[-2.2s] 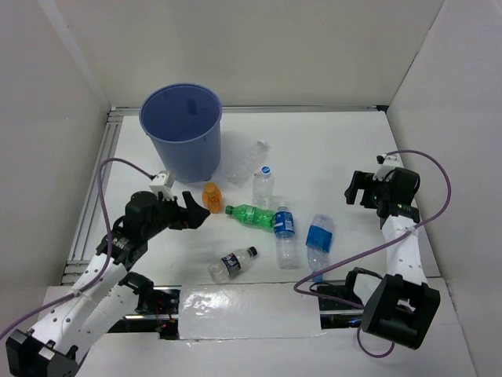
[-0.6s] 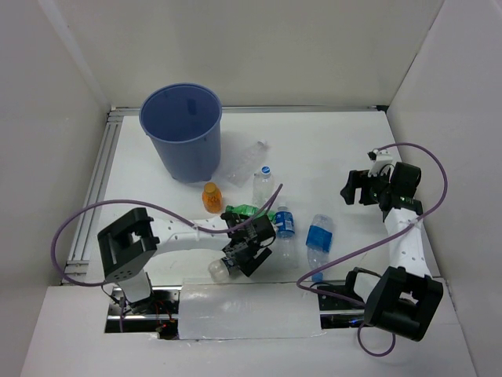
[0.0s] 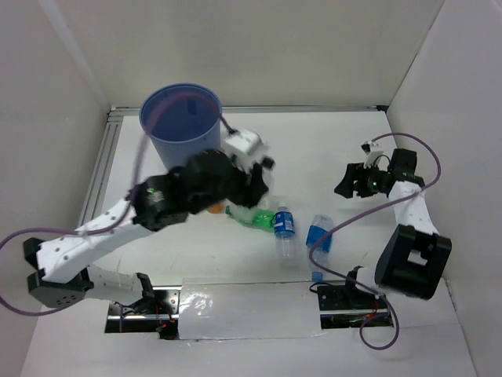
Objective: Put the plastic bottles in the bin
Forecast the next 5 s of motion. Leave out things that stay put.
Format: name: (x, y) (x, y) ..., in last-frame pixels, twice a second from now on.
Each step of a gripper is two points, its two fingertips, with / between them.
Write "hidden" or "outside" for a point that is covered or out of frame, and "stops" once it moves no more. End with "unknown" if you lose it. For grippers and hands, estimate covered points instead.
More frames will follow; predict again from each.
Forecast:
clear bottle with black label: (253, 191) (174, 105) hidden hidden hidden hidden hidden hidden hidden hidden hidden
blue-label bottle with blue cap: (319, 246) (319, 246) (319, 246) (319, 248) (319, 253) (319, 253) (319, 253) (319, 253) (321, 252) (322, 206) (270, 133)
robot's left gripper: (251, 178)/(267, 187) (160, 89)/(176, 82) (150, 99)/(176, 87) (168, 130)/(198, 126) (188, 170)/(217, 171) (262, 215)/(273, 222) (317, 218)/(336, 232) (310, 229)/(331, 241) (322, 241)/(324, 242) (332, 203)/(332, 203) (280, 119)/(281, 119)
robot's right gripper: (335, 190)/(351, 187) (317, 198)/(333, 198) (310, 213)/(327, 213) (317, 214)/(336, 212) (312, 222)/(330, 217) (322, 185)/(331, 183) (335, 166)/(351, 164) (346, 165)/(362, 165) (346, 169)/(359, 169) (356, 158)/(374, 156) (358, 154)/(369, 153)

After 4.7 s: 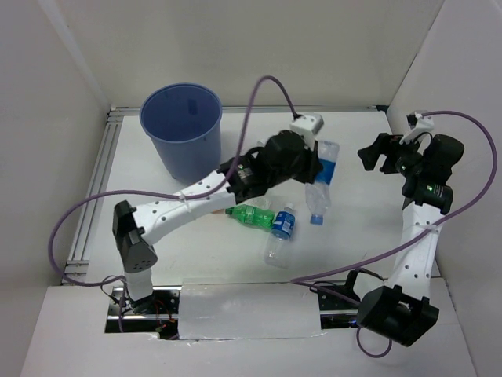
blue-label bottle with blue cap: (322, 180) (239, 106) (197, 121) (188, 133) stops
short clear bottle: (263, 188) (263, 188) (263, 188) (263, 188) (263, 188) (263, 188) (254, 155) (202, 102) (194, 126) stops
small orange bottle: (212, 197) (212, 197) (212, 197) (212, 197) (212, 197) (212, 197) (212, 197) (212, 197) (212, 197) hidden (231, 192)
blue-label bottle with white cap: (281, 236) (281, 236) (281, 236) (281, 236) (281, 236) (281, 236) (281, 236) (281, 236) (281, 236) (281, 236) (298, 240)
robot's left gripper: (319, 165)/(320, 165) (231, 92)/(232, 92) (144, 85)/(151, 79) (138, 90)/(162, 73) (168, 163)/(195, 160) (184, 219)/(208, 217) (193, 229)/(215, 227) (201, 231)/(225, 234) (200, 207)/(225, 208) (201, 196)/(226, 197) (221, 190)/(236, 192)
robot's right gripper: (360, 151)/(384, 150) (342, 163)/(352, 160) (298, 180)/(313, 166) (281, 199)/(290, 178) (264, 198)/(272, 177) (256, 188)/(263, 174) (249, 156)/(255, 141) (200, 100)/(208, 80) (207, 106)/(221, 86) (283, 139)/(298, 126) (300, 172)/(305, 168)

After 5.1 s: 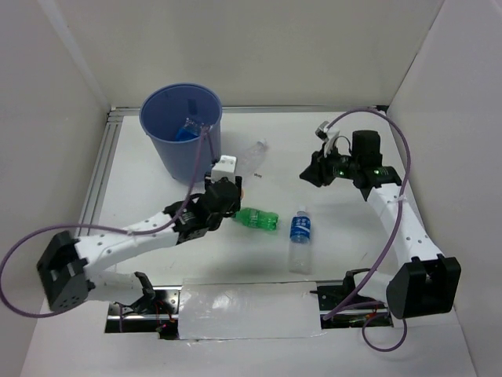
small orange bottle: (231, 192) (190, 93) hidden hidden hidden hidden hidden hidden hidden hidden hidden
blue-label bottle with white cap: (300, 240) (318, 243) (318, 243) (319, 244) (310, 185) (274, 109) (191, 87) (190, 127) (187, 132) stops
green bottle: (255, 218) (255, 218) (255, 218) (255, 218) (255, 218) (255, 218) (255, 218) (255, 218) (256, 217) (262, 211) (227, 145)
robot's left gripper: (222, 187)/(237, 189) (173, 95)/(191, 89) (156, 105)/(184, 96) (225, 180)/(253, 187) (237, 228)/(262, 221) (219, 253)/(242, 242) (226, 253)/(249, 242) (237, 244)/(256, 228) (251, 229)/(265, 208) (262, 221)/(269, 213) (270, 159)/(286, 157)
robot's right gripper: (299, 176)/(305, 170) (291, 208)/(300, 191) (301, 209)/(318, 199) (303, 226)/(315, 218) (304, 207)/(312, 202) (270, 87)/(280, 77) (184, 64)/(195, 51) (191, 85)/(212, 66) (289, 123)/(309, 110) (321, 165)/(338, 155) (314, 174)/(331, 166)

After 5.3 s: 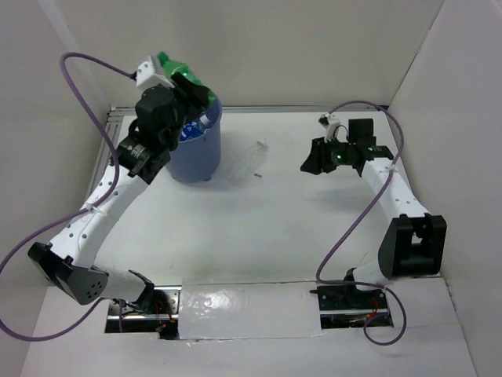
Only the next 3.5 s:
green bottle: (187, 79) (165, 104) (171, 126) stops
tall clear unlabelled bottle: (247, 163) (247, 163) (246, 163) (250, 156) (266, 119) (201, 67) (184, 92) (175, 119)
robot's left gripper: (192, 97)/(206, 88) (151, 115)/(170, 97) (158, 134)/(181, 123) (160, 175)/(183, 165) (176, 216)/(197, 206) (183, 236)/(203, 226) (183, 236)/(203, 227) (194, 223)/(212, 220)
robot's right gripper: (301, 168)/(308, 165) (279, 153)/(296, 156) (245, 155)/(262, 162) (235, 160)/(243, 163) (276, 107)/(285, 108) (191, 67)/(200, 57) (179, 98)/(199, 81) (280, 92)/(308, 83)

